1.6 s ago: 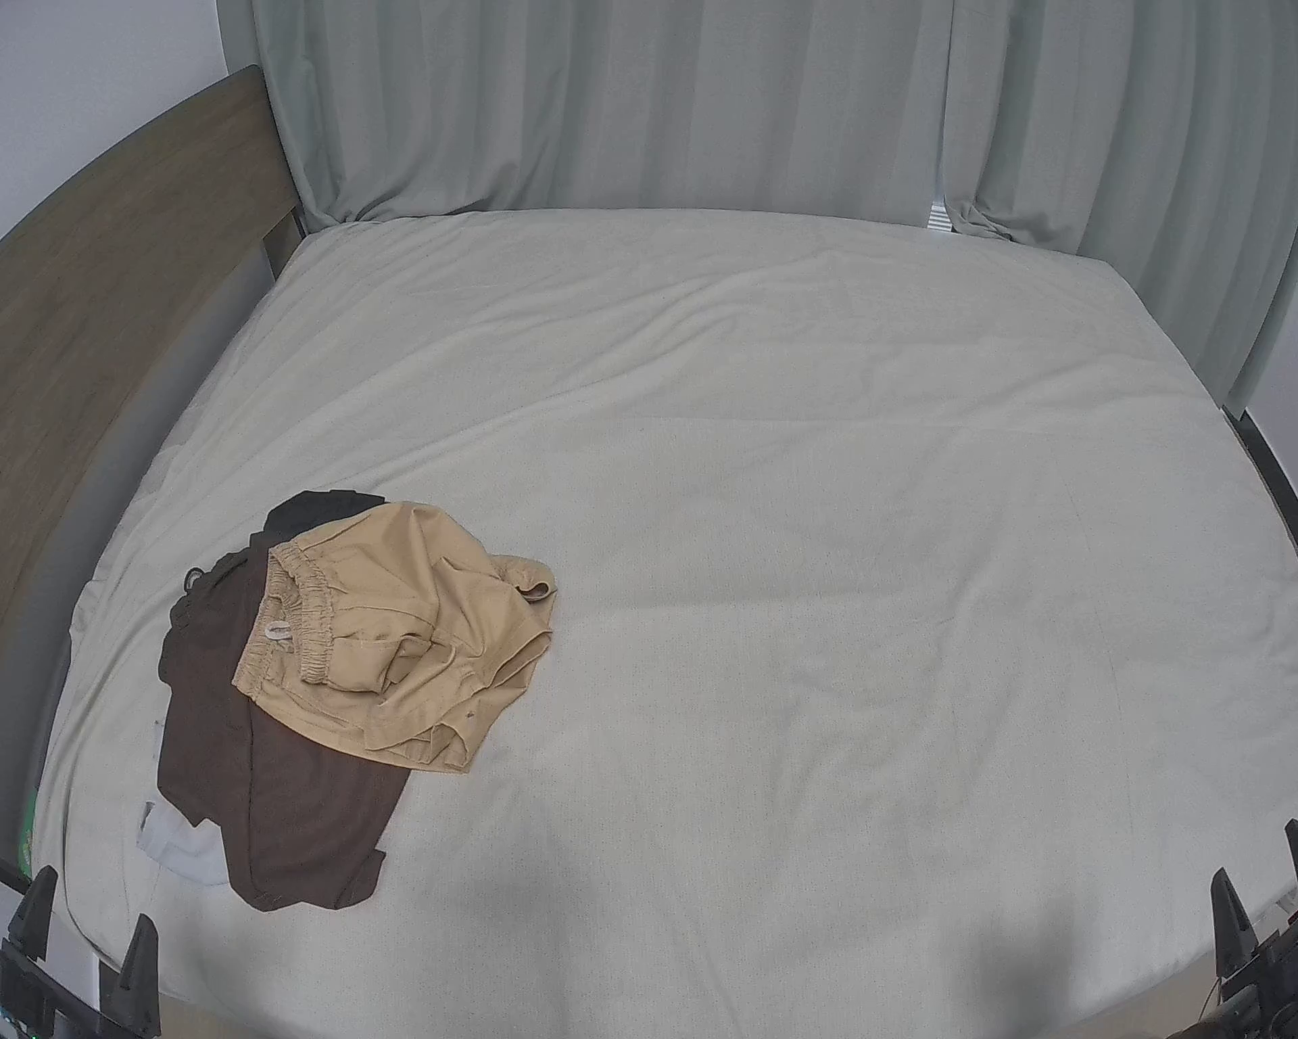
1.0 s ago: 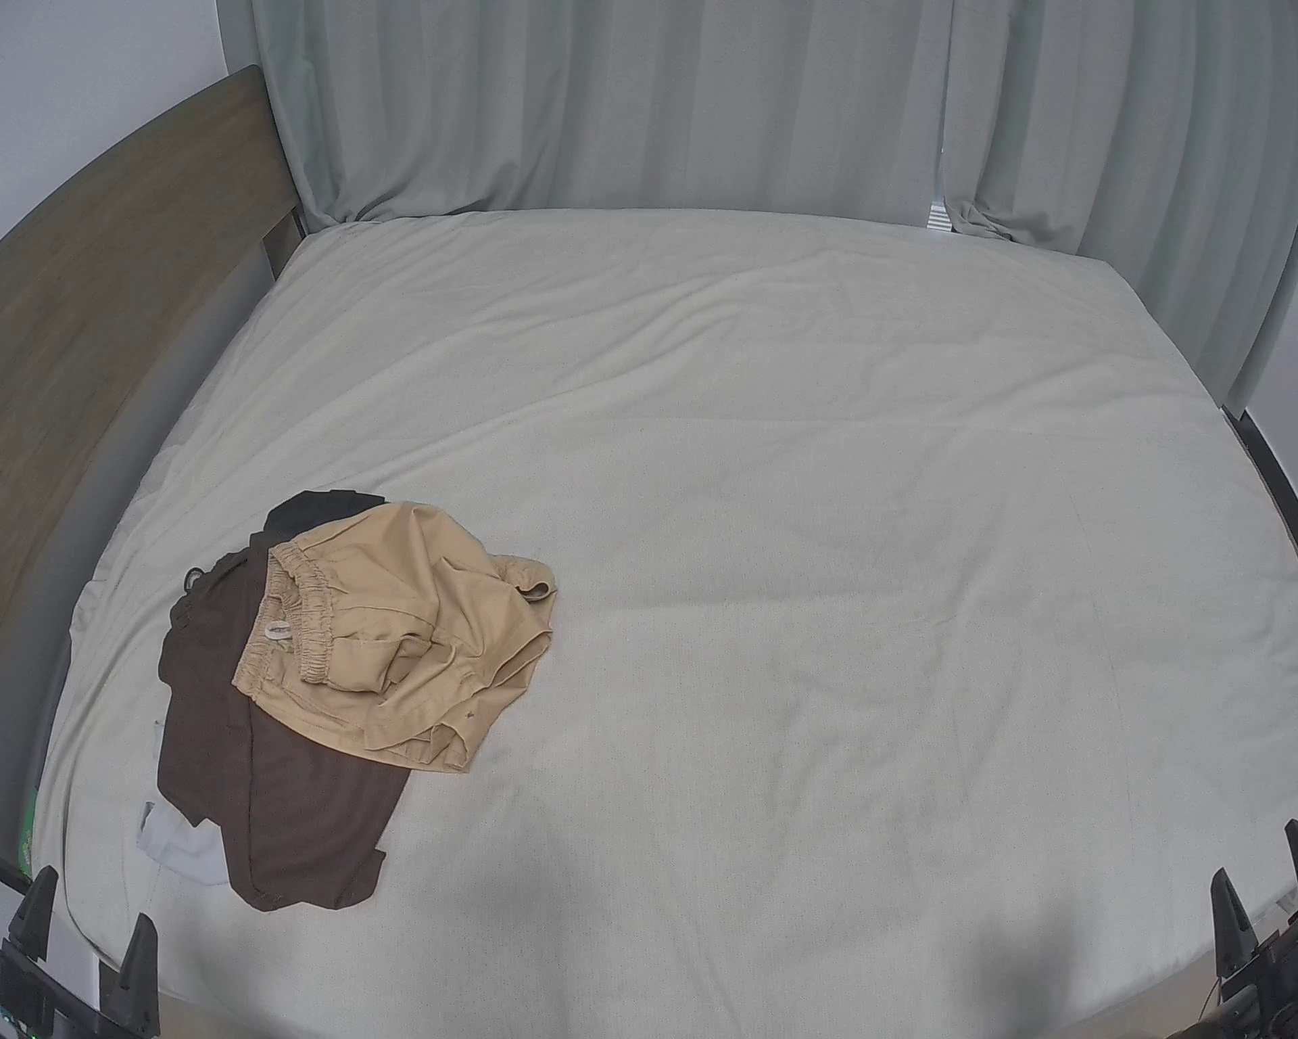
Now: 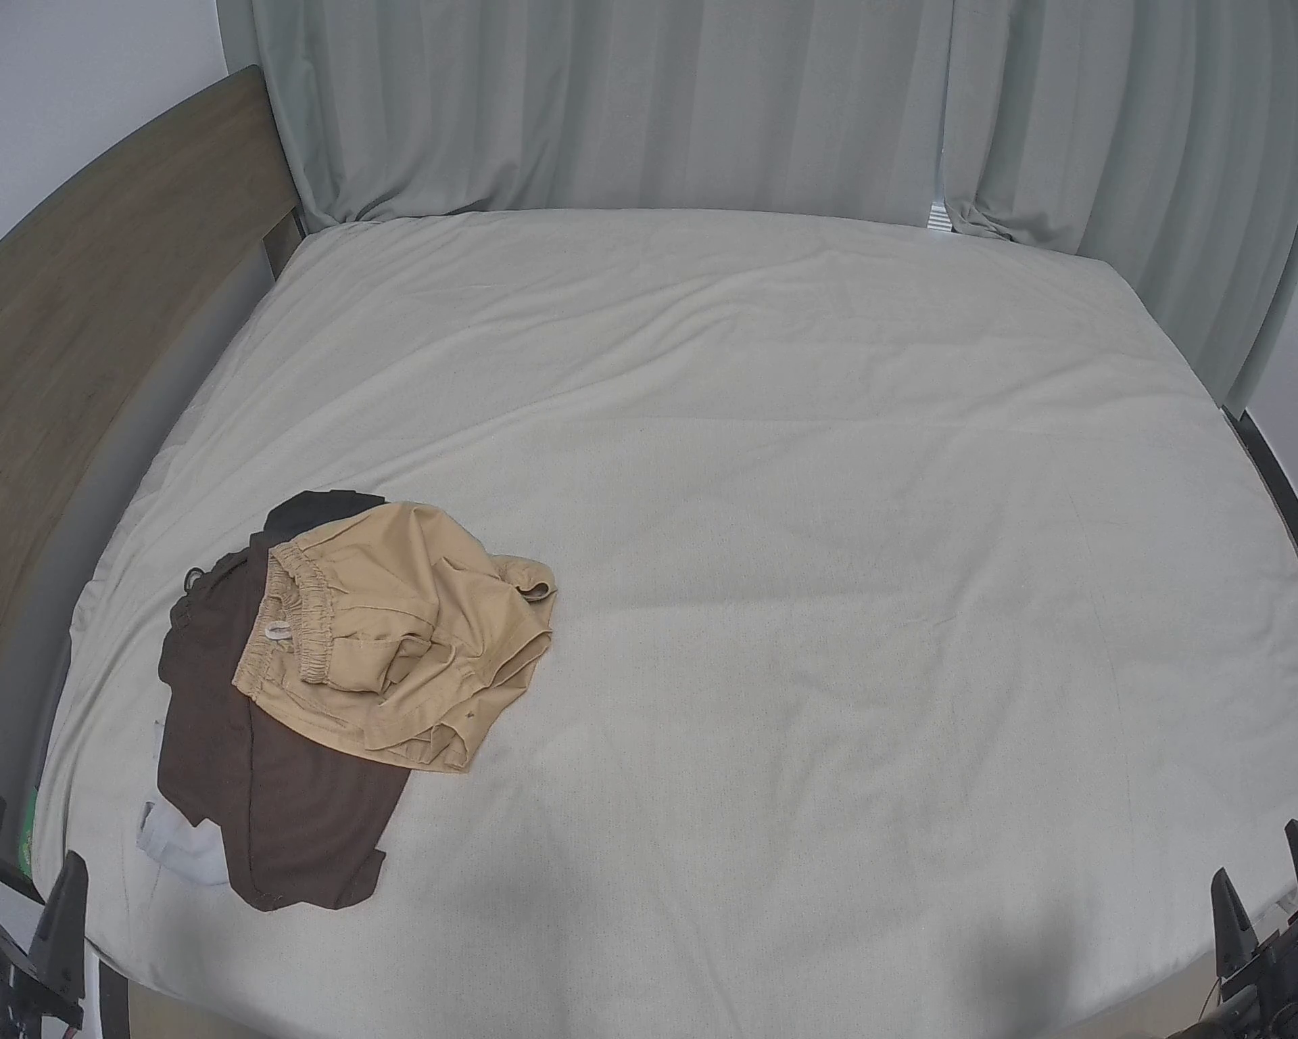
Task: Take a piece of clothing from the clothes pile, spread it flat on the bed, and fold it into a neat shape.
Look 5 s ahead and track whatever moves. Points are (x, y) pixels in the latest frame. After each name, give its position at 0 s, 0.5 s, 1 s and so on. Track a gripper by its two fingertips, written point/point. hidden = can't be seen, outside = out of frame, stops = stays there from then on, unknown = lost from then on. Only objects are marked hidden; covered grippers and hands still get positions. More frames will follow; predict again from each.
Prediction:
robot's left gripper: (0, 796)/(73, 855) (48, 765)/(102, 809) (109, 754)/(164, 788) (167, 701)/(222, 724) (182, 652)/(224, 661) (207, 622)/(253, 613) (234, 603)/(281, 588) (263, 609)/(313, 599) (284, 619)/(334, 610) (316, 620)/(365, 614) (339, 617)/(389, 614)

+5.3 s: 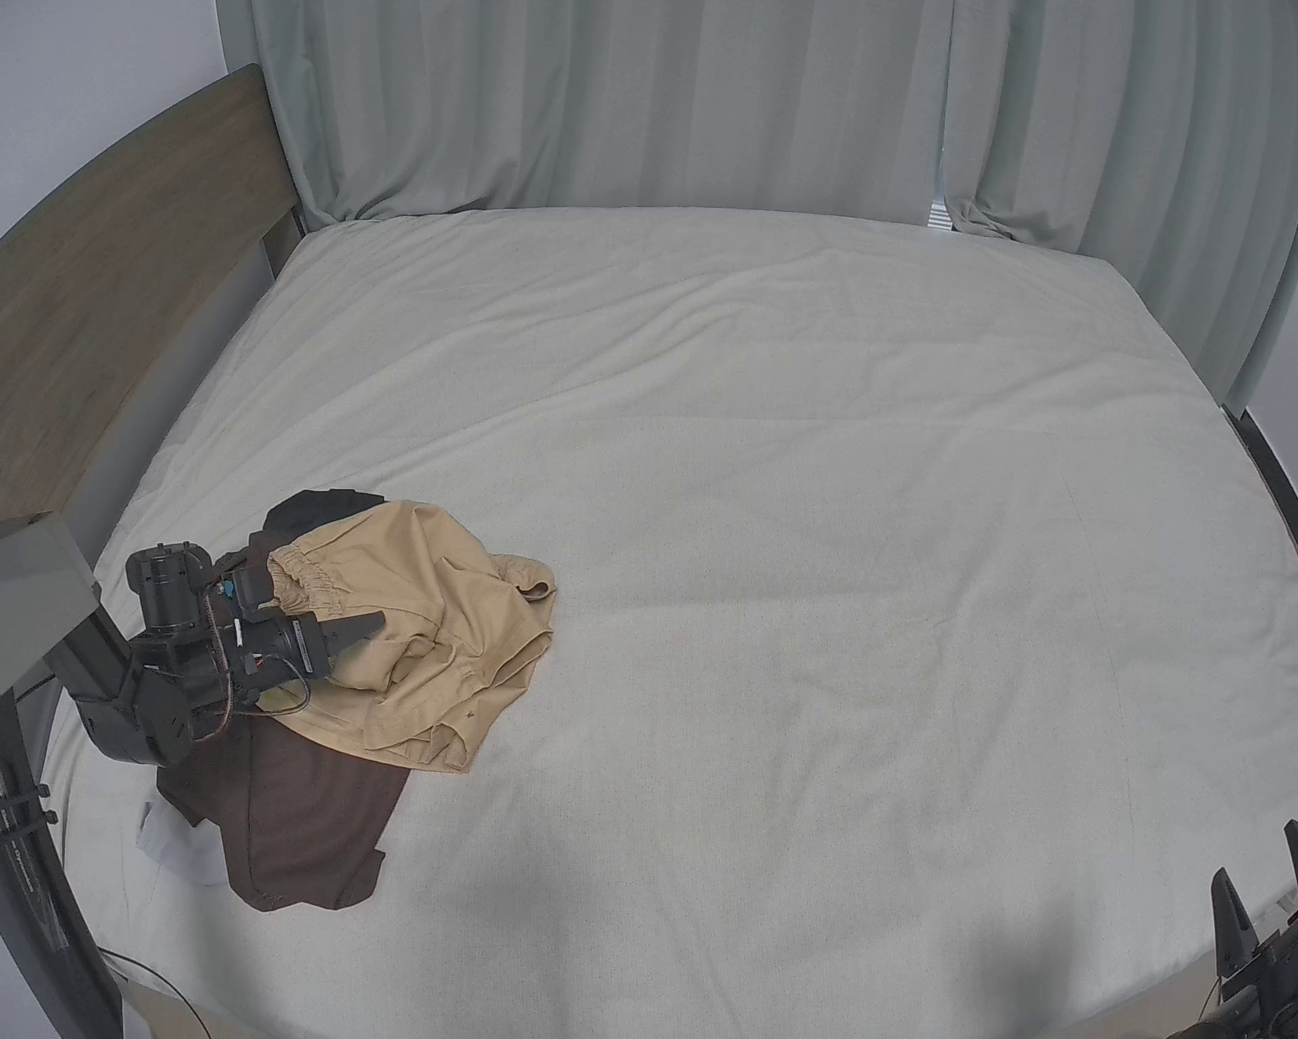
tan drawstring shorts: (398, 635) (400, 633) (404, 635) (407, 638) (411, 640) (420, 638) (452, 633) (533, 630) (640, 646) (715, 687) (803, 709)
robot's left gripper: (352, 617)/(380, 616) (374, 616)/(377, 616) (366, 608)/(369, 608) (362, 620)/(365, 620) (376, 577)/(378, 574) (390, 513)/(392, 509) (430, 452)/(432, 446) (536, 408)/(539, 401) (682, 397)/(687, 390) (858, 506)/(864, 500) (1025, 518)/(1031, 512)

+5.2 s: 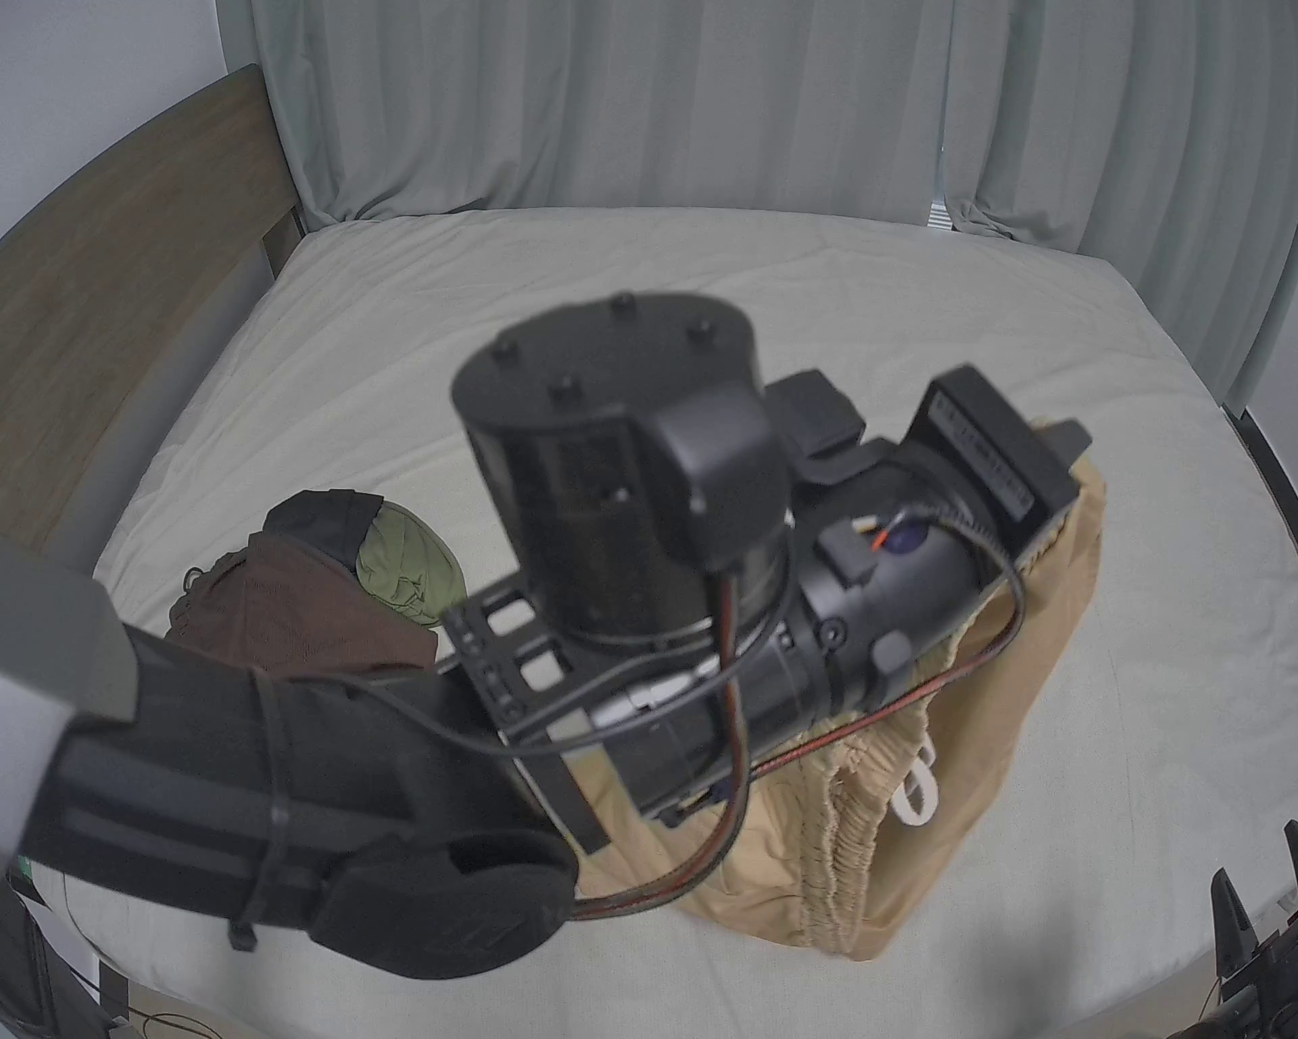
tan drawstring shorts: (842, 712) (781, 708) (720, 703) (680, 706) (671, 722) (661, 722) stops
robot's left gripper: (1077, 438)/(1083, 430) (987, 205)/(989, 193) (728, 439)/(731, 432) (570, 531)/(572, 526) (515, 603)/(518, 601) (465, 592)/(469, 590) (461, 600)/(465, 598) (460, 590)/(463, 588) (467, 595)/(471, 594) (474, 621)/(477, 621) (472, 625)/(475, 625)
robot's right gripper: (1225, 865)/(1292, 820) (1225, 865)/(1292, 820) (1225, 865)/(1292, 820) (1225, 865)/(1292, 820) (1225, 865)/(1292, 820) (1225, 865)/(1292, 819) (1258, 835)/outside outside (1209, 748)/(1231, 722) (1113, 710)/(1143, 677) (1006, 703)/(1047, 682)

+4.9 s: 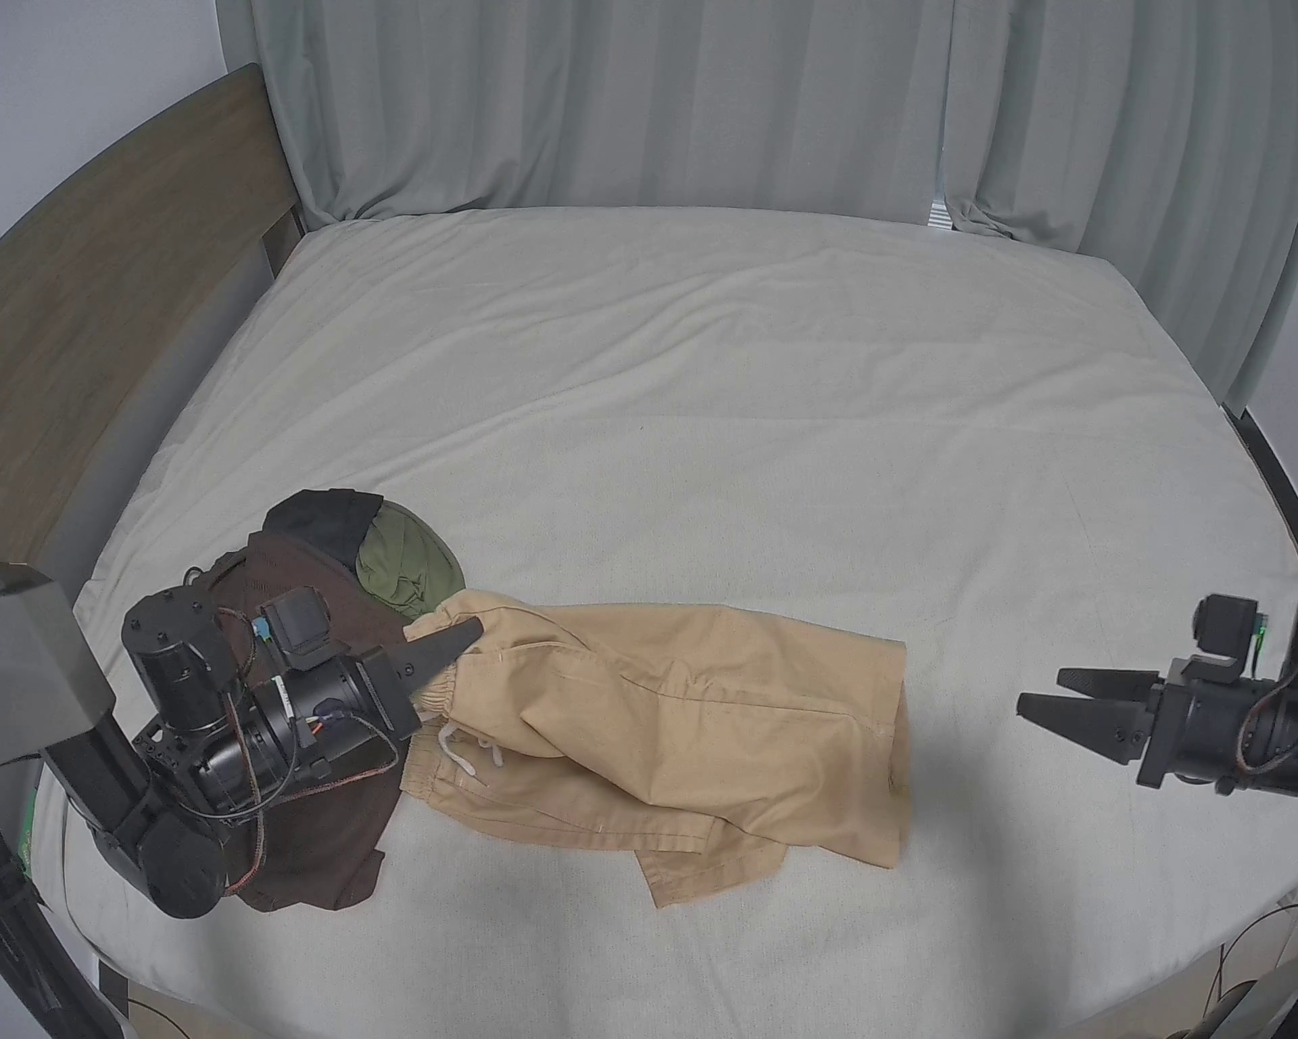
robot's right gripper: (1028, 693)/(1067, 667) (964, 701)/(1007, 697) (923, 685)/(969, 690) (893, 690)/(937, 704) (867, 726)/(914, 740) (837, 739)/(888, 753) (823, 741)/(875, 755) (828, 698)/(876, 718) (837, 695)/(879, 712) (856, 708)/(865, 711) (889, 702)/(891, 703)

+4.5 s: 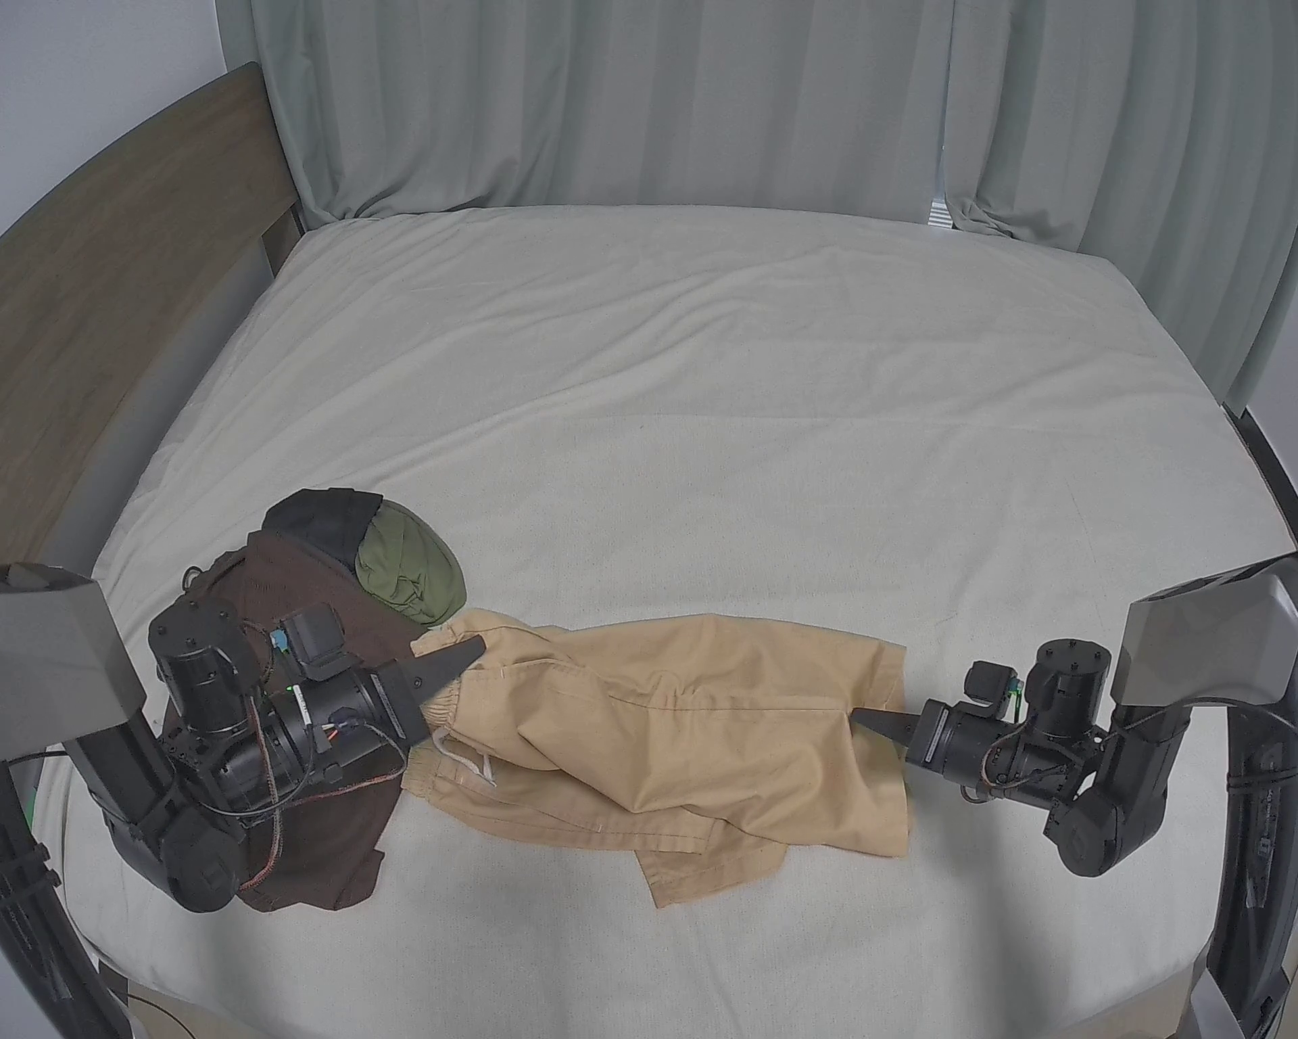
tan drawstring shorts: (663, 735) (664, 735) (665, 735) (664, 734) (665, 730) (664, 716) (667, 694) (674, 671) (676, 653) (672, 643) (667, 635)
robot's left gripper: (476, 642)/(479, 642) (467, 639)/(471, 639) (467, 640)/(470, 639) (465, 638)/(469, 638) (467, 632)/(470, 631) (470, 598)/(473, 598) (452, 545)/(455, 545) (434, 507)/(437, 507) (418, 497)/(421, 498) (395, 489)/(398, 489) (380, 481)/(383, 482)
robot's right gripper: (856, 708)/(865, 711) (889, 702)/(891, 703) (867, 693)/(882, 701) (818, 695)/(853, 707) (842, 709)/(843, 710) (867, 662)/(868, 662) (904, 590)/(905, 591) (936, 537)/(937, 538) (968, 498)/(969, 499) (983, 482)/(983, 483) (1001, 470)/(1001, 470)

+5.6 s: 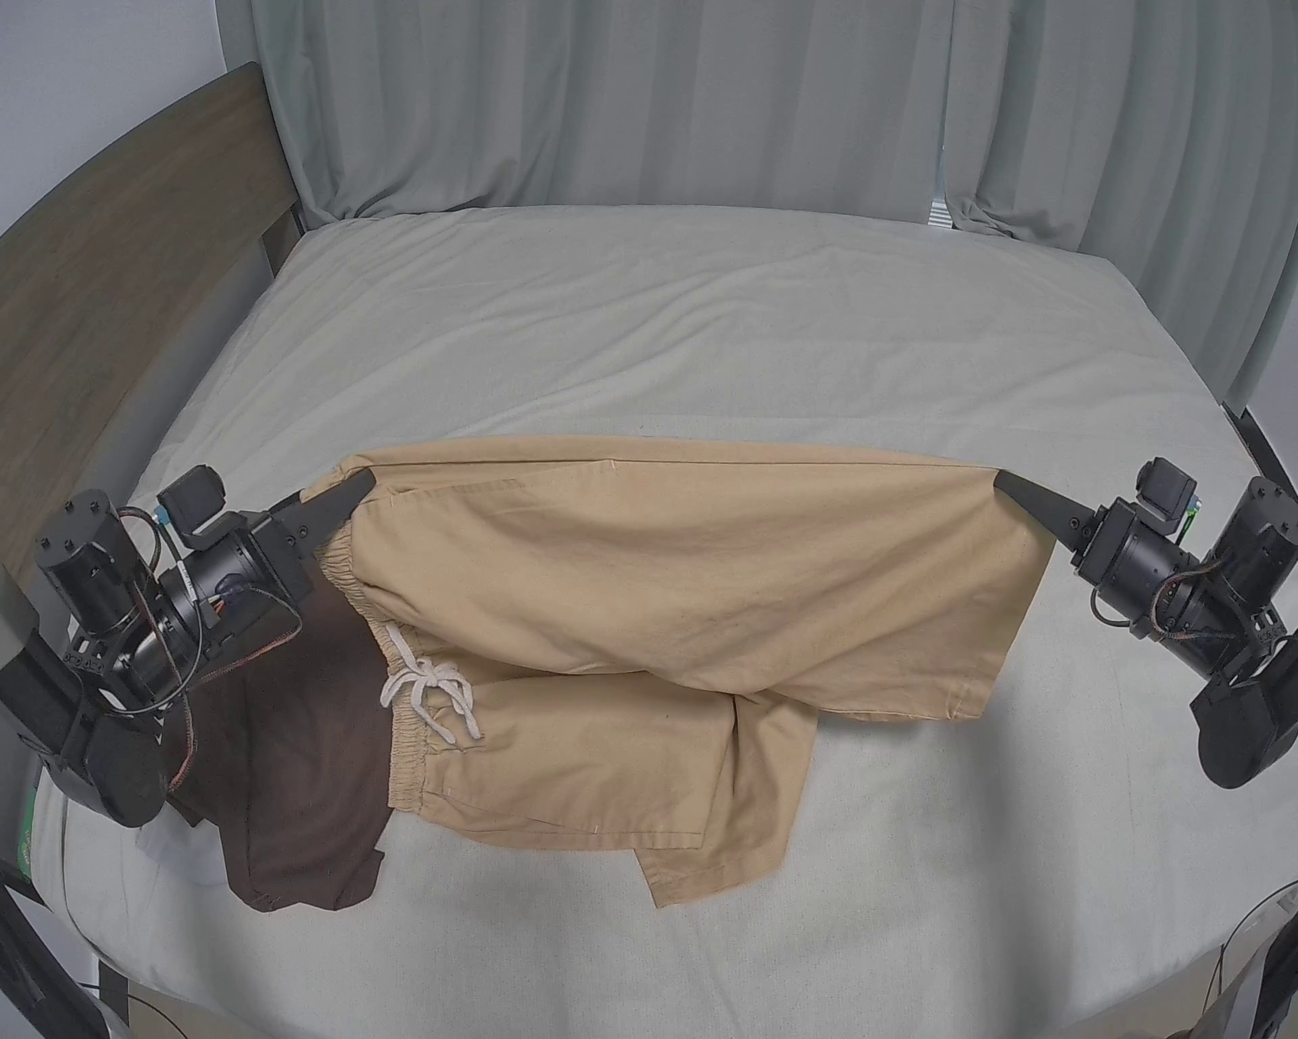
tan drawstring shorts: (661, 625) (658, 624) (657, 619) (657, 618) (656, 621) (653, 627) (638, 657) (638, 668) stops
robot's left gripper: (359, 474)/(362, 474) (375, 479)/(378, 478) (396, 462)/(399, 462) (416, 459)/(419, 459) (431, 449)/(434, 448) (442, 459)/(446, 458) (433, 482)/(475, 458) (394, 512)/(437, 478) (382, 570)/(425, 549) (384, 592)/(434, 586) (383, 590)/(433, 584)
robot's right gripper: (1007, 471)/(1007, 472) (985, 469)/(986, 470) (956, 457)/(957, 457) (937, 445)/(938, 446) (920, 440)/(921, 441) (913, 444)/(915, 445) (911, 477)/(933, 496) (901, 540)/(927, 560) (855, 621)/(886, 637) (819, 674)/(854, 685) (778, 690)/(818, 702)

